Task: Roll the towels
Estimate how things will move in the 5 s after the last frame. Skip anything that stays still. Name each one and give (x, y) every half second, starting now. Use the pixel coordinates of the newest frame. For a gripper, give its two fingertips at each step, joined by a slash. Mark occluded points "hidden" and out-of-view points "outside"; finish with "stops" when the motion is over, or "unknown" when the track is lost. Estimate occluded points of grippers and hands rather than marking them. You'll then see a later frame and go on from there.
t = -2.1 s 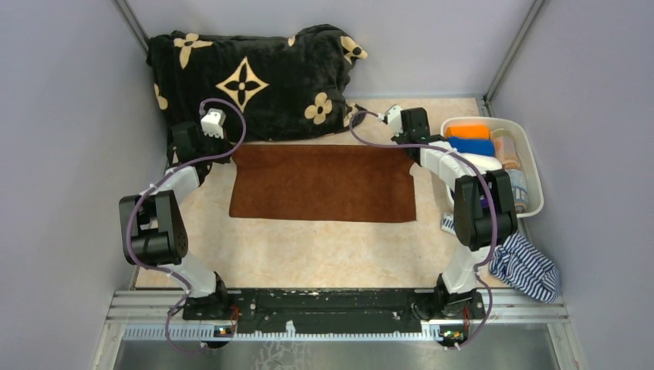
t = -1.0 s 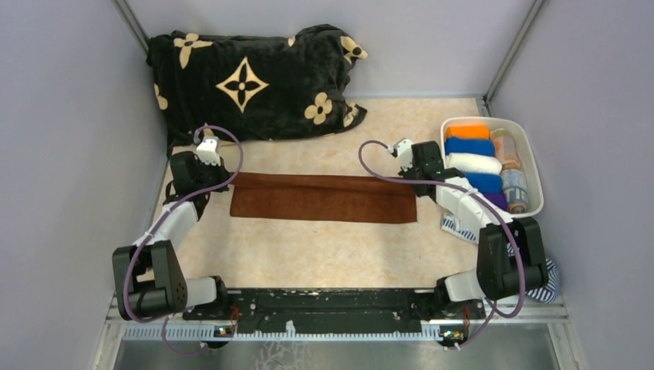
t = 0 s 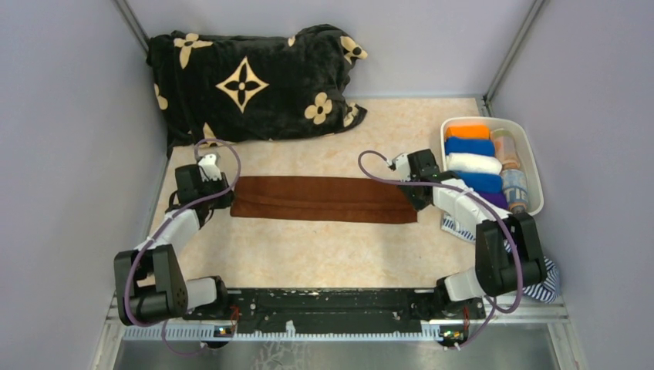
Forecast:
robot's left gripper: (231, 195)/(234, 194) (219, 187)/(233, 185) (222, 194)/(237, 189) (237, 208)/(250, 202) (240, 188)/(253, 184) (241, 194)/(254, 191) (241, 193)/(254, 190) (240, 193)/(253, 190) (239, 193)/(253, 191) stops
robot's right gripper: (417, 204)/(418, 204) (411, 207)/(421, 199) (403, 201)/(425, 199) (401, 207)/(425, 216) (409, 208)/(418, 213) (409, 207)/(416, 212) (408, 211)/(415, 215) (409, 214)/(413, 217) (412, 216)/(413, 216) (415, 224)/(415, 224) (410, 222)/(420, 226)

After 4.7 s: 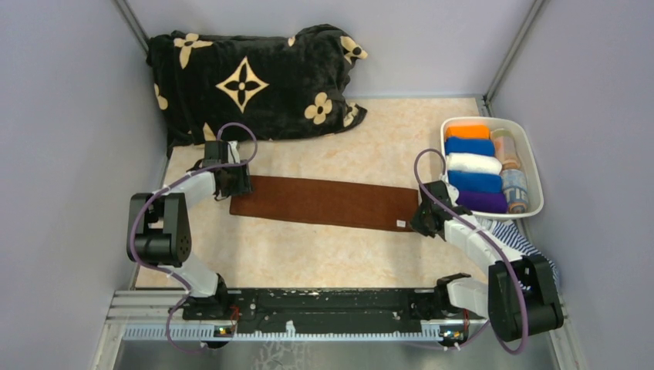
brown towel: (324, 203) (323, 203) (323, 202) (322, 200) (323, 201) (325, 201) (325, 201) (324, 202) (338, 202) (356, 201) (337, 202)
robot's left gripper: (237, 192)/(251, 190) (236, 187)/(251, 185) (253, 198)/(267, 197) (244, 200)/(259, 198) (244, 200)/(259, 198) (238, 197)/(255, 197) (238, 198)/(254, 197) (237, 197)/(253, 196) (237, 196)/(253, 195) (250, 199)/(265, 197) (268, 206)/(279, 202)
robot's right gripper: (414, 227)/(414, 227) (407, 204)/(417, 208) (398, 193)/(409, 196) (397, 187)/(411, 191) (400, 214)/(412, 219) (409, 197)/(425, 201) (406, 210)/(418, 211) (407, 209)/(407, 209) (427, 198)/(428, 198) (413, 172)/(414, 172) (333, 185)/(334, 185)

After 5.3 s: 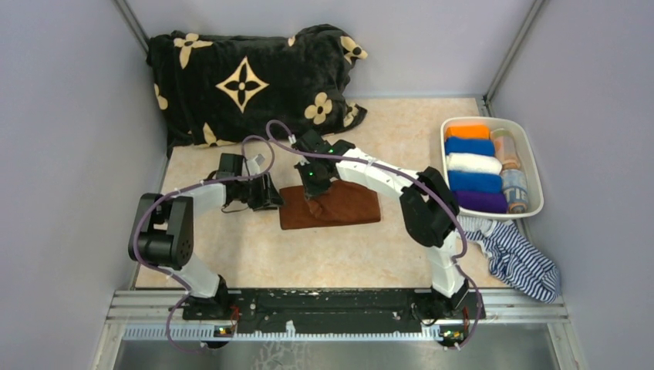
robot's left gripper: (277, 207)/(285, 204) (283, 209)/(286, 208) (281, 209)/(287, 207) (261, 198)/(274, 196) (300, 211)/(308, 211) (280, 224)/(287, 223) (272, 225)/(280, 223) (291, 192)/(298, 190) (282, 197)/(286, 195) (299, 178)/(307, 176) (282, 178)/(292, 177)
robot's right gripper: (307, 199)/(308, 198) (294, 203)/(295, 203) (284, 209)/(294, 206) (315, 190)/(332, 184) (344, 200)/(361, 198) (341, 200)/(357, 199) (351, 213)/(365, 214) (347, 177)/(360, 180) (351, 181)/(362, 186) (344, 228)/(357, 229) (344, 223)/(357, 220)

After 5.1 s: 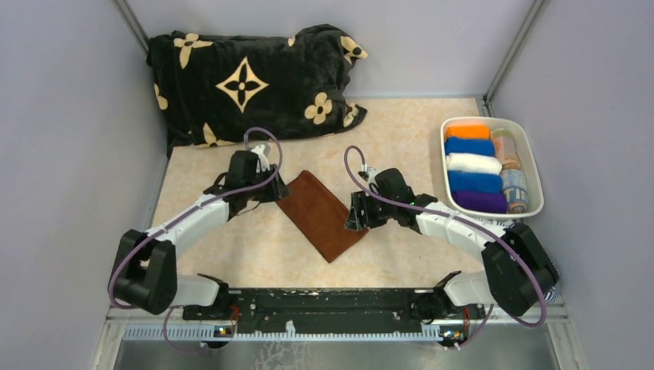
brown towel: (322, 216) (325, 211) (327, 207) (328, 205) (331, 202) (333, 200) (334, 199) (331, 195) stops
robot's left gripper: (283, 192)/(290, 191) (294, 185)/(300, 184) (308, 162)/(321, 163) (294, 186)/(307, 187) (288, 214)/(302, 212) (285, 212)/(299, 206) (276, 231)/(290, 221) (267, 229)/(284, 216) (268, 230)/(286, 216) (277, 228)/(293, 213) (282, 226)/(295, 210)
robot's right gripper: (346, 225)/(358, 222) (344, 240)/(355, 237) (342, 234)/(354, 232) (329, 173)/(340, 173) (343, 168)/(353, 170) (350, 178)/(364, 174) (327, 248)/(337, 237) (301, 236)/(310, 225) (308, 231)/(318, 220) (314, 239)/(321, 230) (314, 237)/(314, 237)

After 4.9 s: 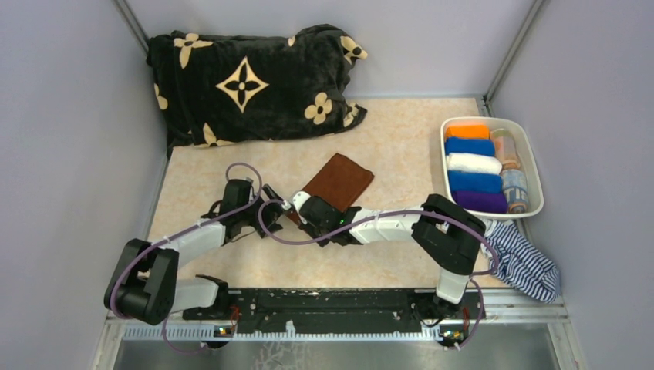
robot's left gripper: (282, 226)/(295, 210) (284, 227)/(289, 221) (283, 225)/(286, 221) (269, 225)/(281, 215) (275, 233)/(287, 224) (282, 229)/(291, 222) (286, 222)/(293, 217) (287, 221)/(294, 215) (287, 221)/(294, 214) (289, 219)/(296, 212) (294, 214)/(299, 209)
robot's right gripper: (315, 235)/(315, 234) (313, 240)/(314, 240) (306, 241)/(307, 241) (313, 241)/(313, 241) (317, 241)/(317, 241) (318, 239)/(318, 240) (315, 231)/(321, 231) (311, 245)/(321, 238) (314, 239)/(315, 238) (319, 240)/(319, 240) (319, 229)/(327, 227)

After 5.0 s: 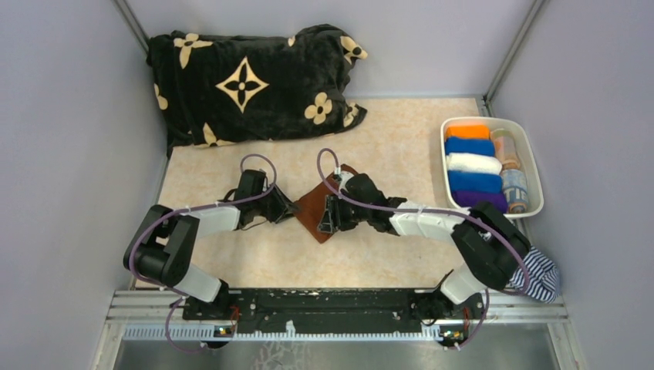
brown towel: (335, 203) (335, 203) (335, 203) (332, 205) (326, 212) (323, 217) (322, 221) stops
robot's left gripper: (295, 214)/(299, 209) (295, 213)/(300, 209) (295, 213)/(300, 209) (293, 213)/(298, 209) (271, 221)/(284, 212) (272, 229)/(287, 220) (283, 231)/(292, 225) (289, 226)/(299, 221) (290, 225)/(300, 220) (284, 226)/(298, 218) (273, 230)/(290, 221)
robot's right gripper: (318, 228)/(327, 226) (309, 236)/(318, 228) (316, 237)/(324, 229) (321, 231)/(322, 231) (305, 247)/(305, 247) (310, 247)/(310, 247) (310, 243)/(314, 245) (302, 241)/(313, 234) (306, 248)/(317, 238) (314, 242)/(316, 240) (308, 249)/(308, 249)

